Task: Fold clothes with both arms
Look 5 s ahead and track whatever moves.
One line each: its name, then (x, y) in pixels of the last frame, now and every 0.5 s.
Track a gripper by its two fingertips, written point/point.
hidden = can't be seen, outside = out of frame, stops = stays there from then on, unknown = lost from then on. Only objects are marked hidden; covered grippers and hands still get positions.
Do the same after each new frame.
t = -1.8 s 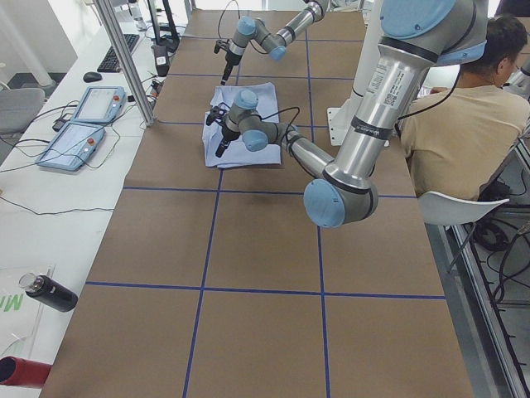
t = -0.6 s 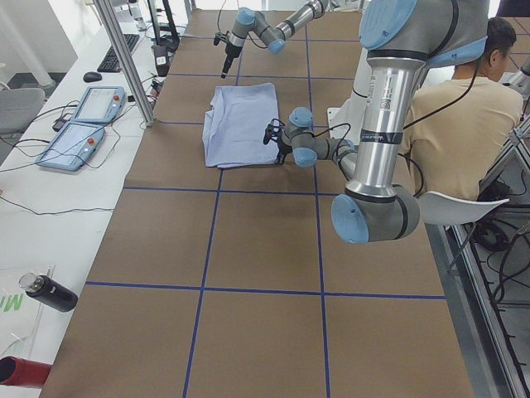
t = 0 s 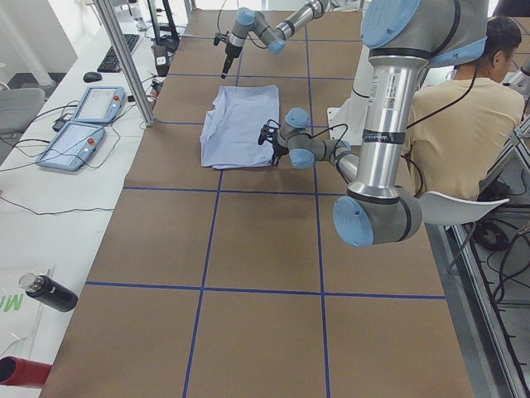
light blue shirt: (241, 129) (231, 135) (222, 141) (219, 141) stops
robot's left gripper: (273, 163)/(273, 163) (222, 180)/(223, 180) (178, 168)/(178, 168) (168, 151)/(171, 148) (185, 152)/(194, 139) (197, 153)/(206, 139) stops
robot's right gripper: (223, 80)/(226, 72) (222, 80)/(225, 73) (224, 80)/(227, 73) (231, 84)/(234, 78) (244, 93)/(250, 86) (259, 106)/(268, 100) (264, 114)/(272, 109) (263, 119)/(270, 115) (264, 119)/(272, 114) (267, 120)/(271, 117) (268, 120)/(270, 119)

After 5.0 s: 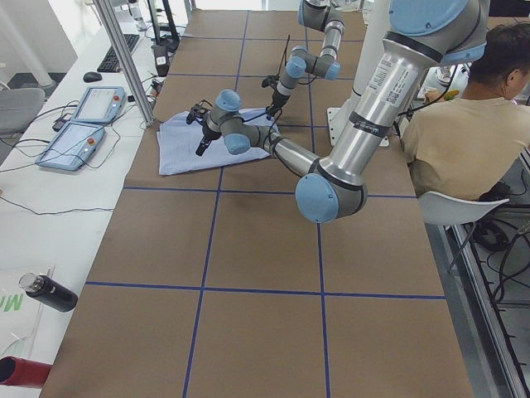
light blue shirt: (216, 142) (221, 139) (226, 136) (230, 135) (232, 134) (234, 133) (241, 130) (248, 127) (250, 126) (248, 128) (242, 130)
robot's left gripper: (199, 155)/(209, 140) (202, 153)/(211, 138) (233, 144)/(239, 127) (285, 143)/(284, 125) (299, 145)/(295, 135) (298, 142)/(294, 133) (295, 142)/(292, 135) (295, 129)/(295, 129) (306, 103)/(306, 103) (286, 107)/(286, 107) (243, 119)/(243, 118)
robot's right gripper: (268, 120)/(271, 119) (265, 115)/(265, 115) (272, 103)/(272, 103) (278, 103)/(278, 103) (279, 103)/(279, 103) (279, 103)/(279, 103) (279, 104)/(279, 103) (287, 99)/(287, 99) (307, 84)/(308, 84) (289, 80)/(289, 80) (251, 94)/(252, 94)

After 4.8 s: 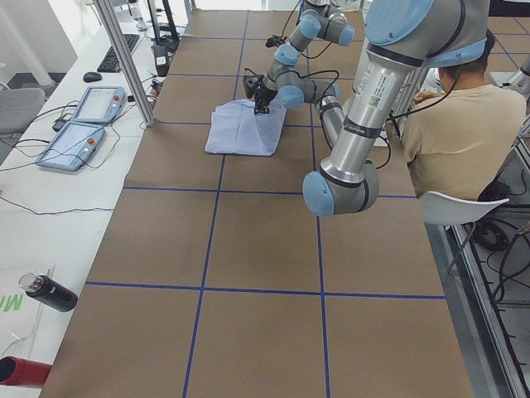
light blue shirt: (247, 129) (235, 132) (223, 136) (217, 133) stops
robot's left gripper: (255, 114)/(255, 113) (226, 129)/(226, 128) (199, 132)/(199, 132) (185, 128)/(185, 128) (188, 132)/(191, 118) (211, 139)/(219, 124) (217, 166)/(227, 149) (205, 216)/(220, 196) (220, 278)/(236, 251) (240, 300)/(250, 269) (246, 305)/(255, 274)
robot's right gripper: (265, 87)/(265, 87) (234, 106)/(234, 106) (224, 105)/(224, 105) (217, 104)/(220, 102) (212, 97)/(221, 89) (223, 62)/(227, 54) (239, 26)/(238, 18) (259, 6)/outside (268, 7)/outside stops

